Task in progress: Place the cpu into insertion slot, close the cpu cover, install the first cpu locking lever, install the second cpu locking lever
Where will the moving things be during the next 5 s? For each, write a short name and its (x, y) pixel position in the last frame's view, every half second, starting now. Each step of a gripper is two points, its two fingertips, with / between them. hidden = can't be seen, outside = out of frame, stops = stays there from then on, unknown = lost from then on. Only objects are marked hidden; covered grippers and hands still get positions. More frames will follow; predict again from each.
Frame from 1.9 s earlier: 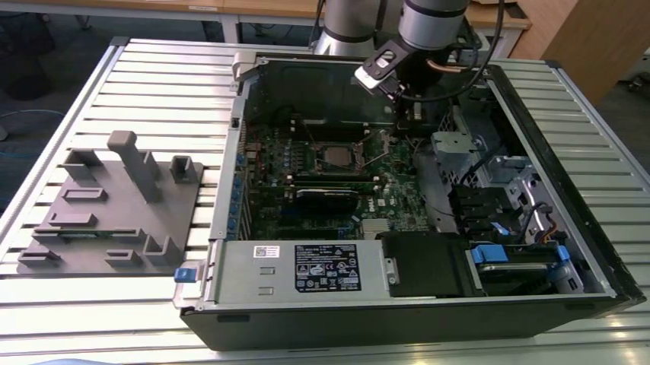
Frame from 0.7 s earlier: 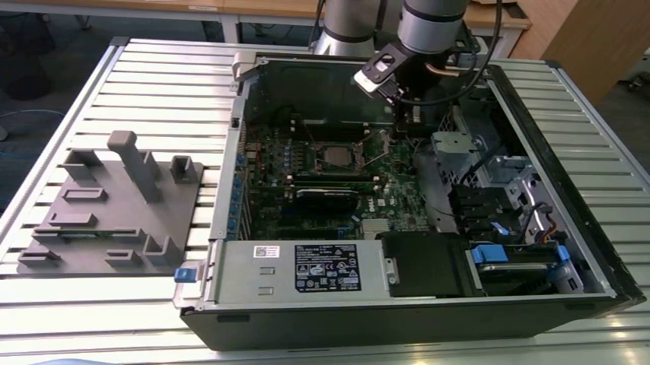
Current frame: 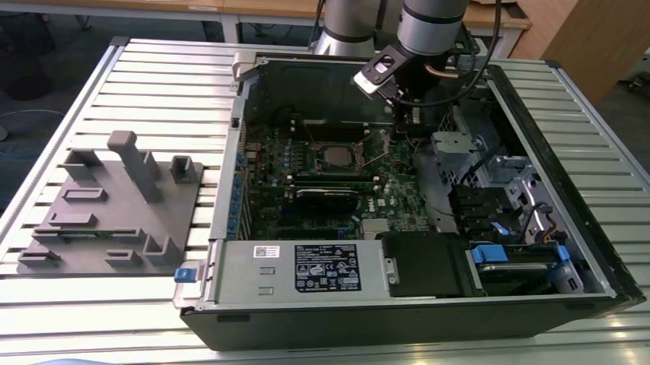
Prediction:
metal cpu socket cover: (374, 147) (374, 147) (373, 147) (372, 146) (370, 145) (365, 144) (360, 143) (346, 151) (338, 155) stops
gripper: (397, 140)/(397, 140) (397, 140)/(397, 140) (396, 140)/(396, 140) (393, 140)/(393, 140) (388, 141)/(388, 141) (382, 141)/(382, 141) (375, 141)/(375, 141) (367, 141)/(367, 141) (363, 142)/(363, 141) stops

